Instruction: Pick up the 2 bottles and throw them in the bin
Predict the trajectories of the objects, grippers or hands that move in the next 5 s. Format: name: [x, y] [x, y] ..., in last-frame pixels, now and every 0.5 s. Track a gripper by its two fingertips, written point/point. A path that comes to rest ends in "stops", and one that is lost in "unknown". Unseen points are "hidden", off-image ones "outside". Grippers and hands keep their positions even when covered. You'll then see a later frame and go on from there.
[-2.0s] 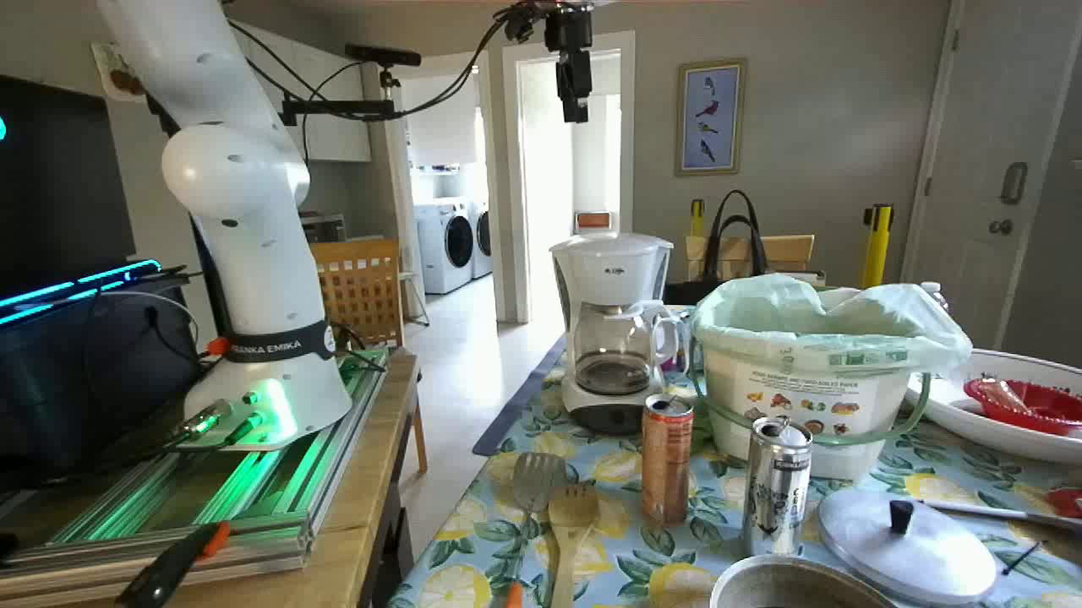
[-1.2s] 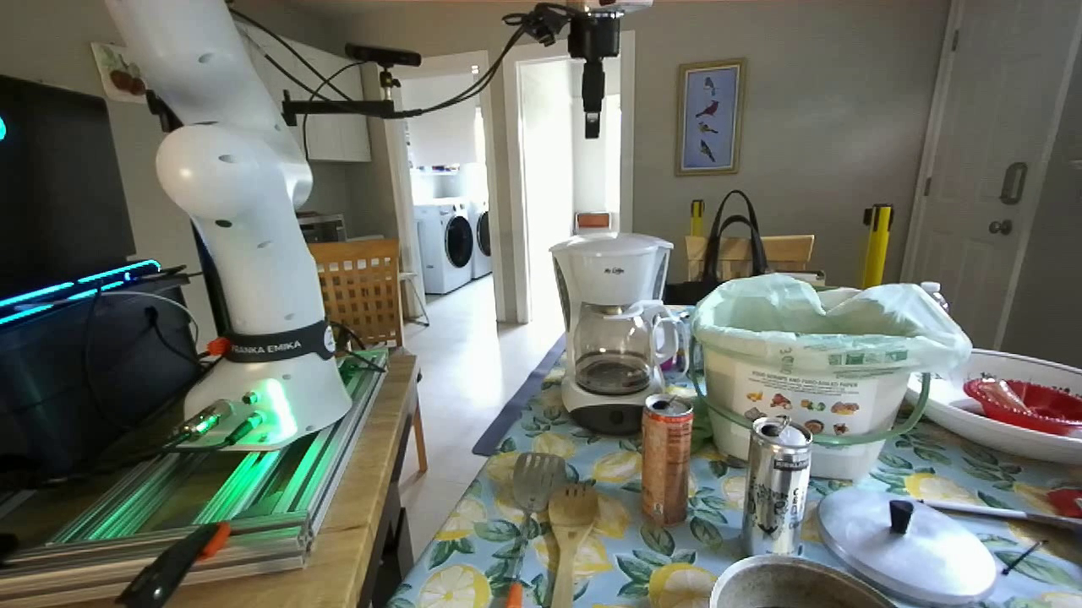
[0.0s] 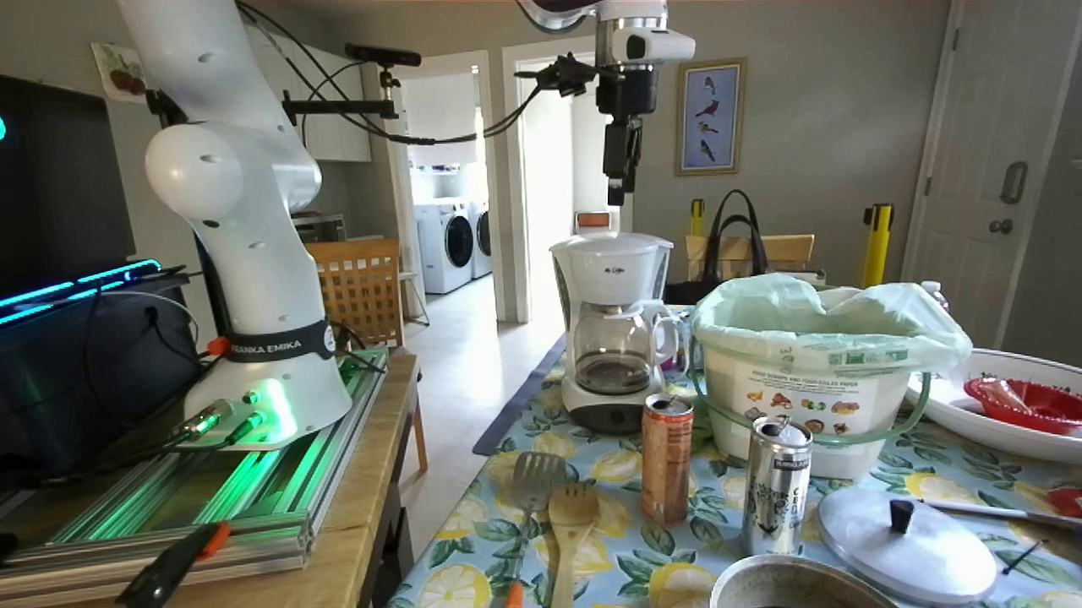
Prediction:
orange drink can: [666, 459] [666, 459] [666, 459] [666, 459] [666, 459] [666, 459] [666, 459] [672, 436] [679, 412] [685, 383] [708, 277]
gripper: [617, 205]/[628, 194] [620, 227]/[630, 217] [655, 290]/[658, 274] [682, 338]/[672, 317] [680, 374]/[668, 349] [672, 396]/[660, 369] [669, 416]/[659, 387] [668, 426]/[660, 403] [674, 419]/[666, 399] [686, 340]/[674, 328] [704, 220]/[685, 224]

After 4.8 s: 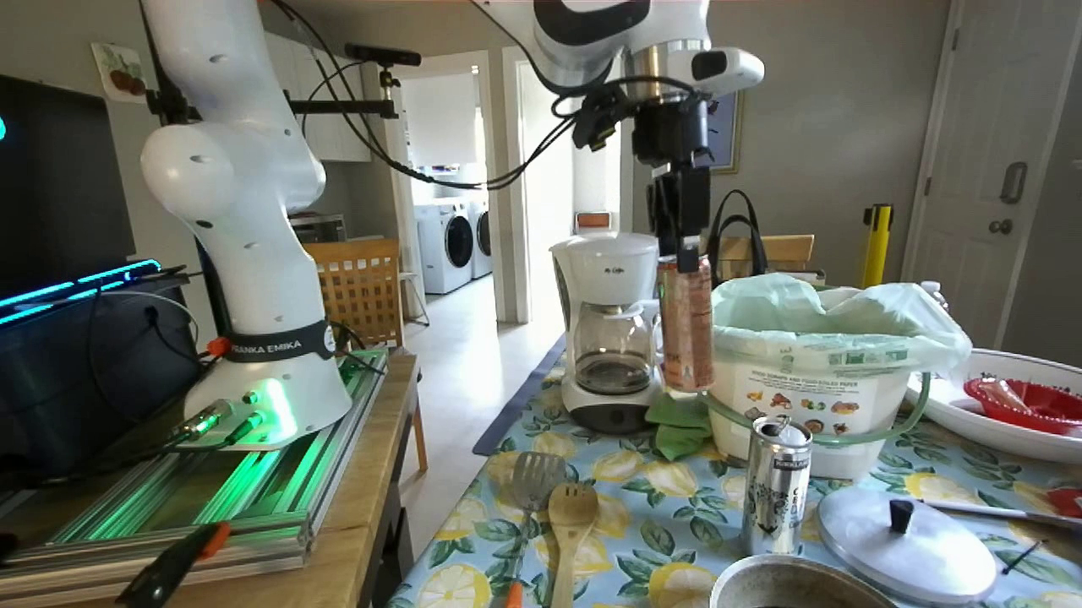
orange drink can: [686, 323] [740, 213] [776, 164] [785, 160] [793, 155] [774, 263] [758, 341] [756, 351] stops
gripper: [688, 273]/[672, 270] [736, 154]/[712, 166] [770, 104]/[742, 120] [785, 102]/[756, 115] [792, 103]/[762, 115] [793, 97]/[760, 111] [797, 87]/[753, 106] [785, 100]/[746, 116] [758, 160]/[732, 164] [738, 253]/[725, 237] [745, 300]/[730, 277]

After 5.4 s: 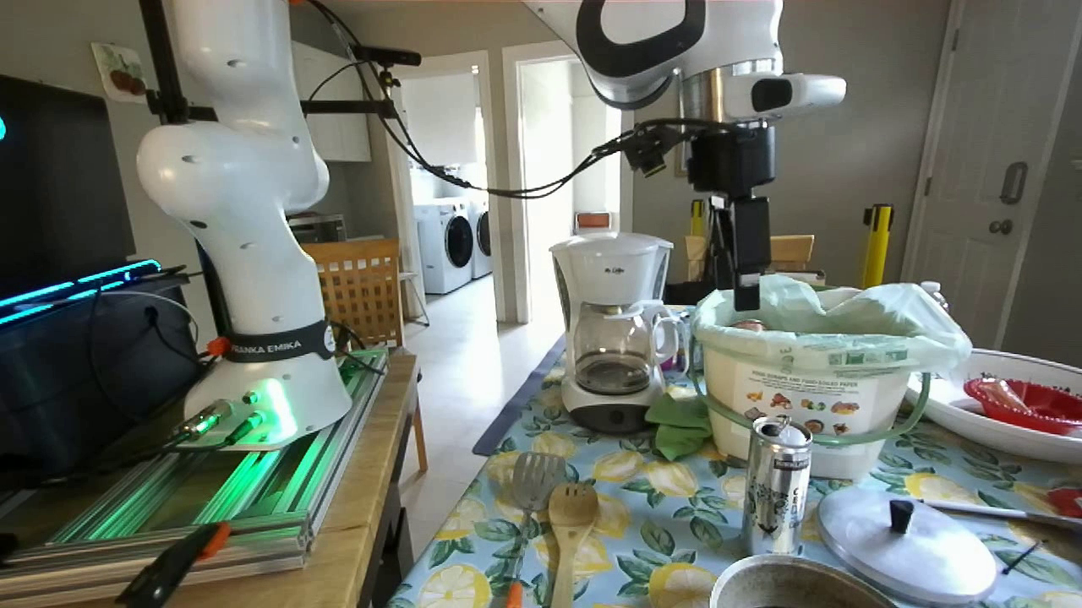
silver drink can: [776, 488] [776, 488] [776, 488] [776, 488] [776, 488] [781, 487] [797, 441] [806, 343] [814, 237] [825, 191] [818, 221]
gripper: [747, 310]/[728, 292] [781, 357]/[750, 335] [794, 408]/[762, 370] [791, 441]/[757, 396] [802, 455]/[762, 411] [807, 454]/[777, 426] [824, 407]/[789, 384] [837, 254]/[790, 258] [832, 159]/[785, 176] [837, 116]/[791, 139] [841, 114]/[795, 136]

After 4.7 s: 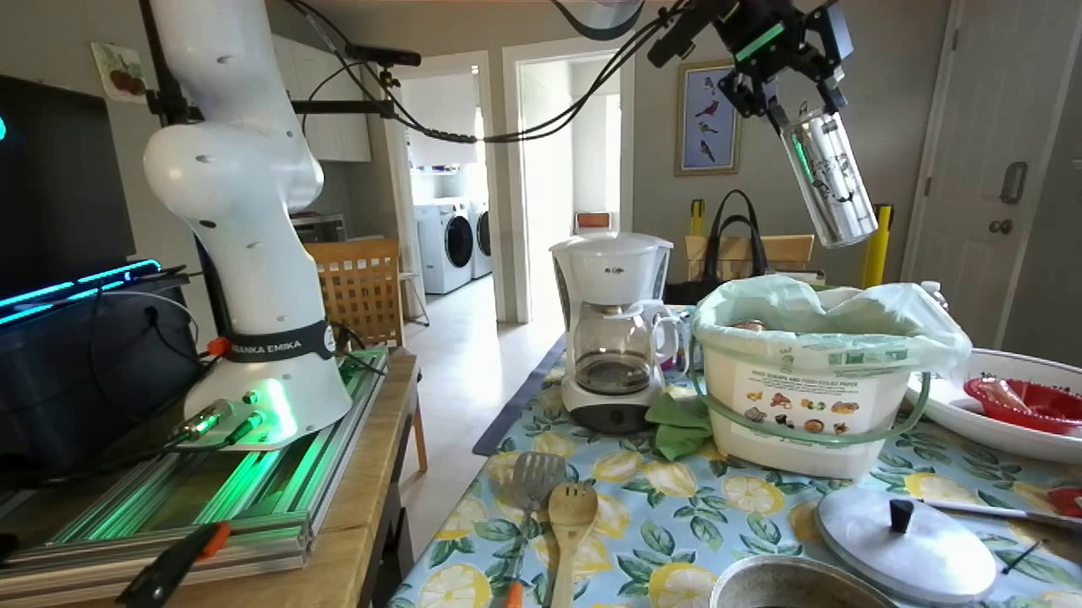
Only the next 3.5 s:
silver drink can: [828, 179] [813, 242] [798, 306] [792, 340] stops
gripper: [838, 110]/[792, 134] [843, 117]/[797, 139] [845, 127]/[798, 147] [857, 112]/[786, 143] [850, 120]/[780, 148] [811, 145]/[747, 163] [749, 185]/[700, 190] [692, 220]/[658, 215]

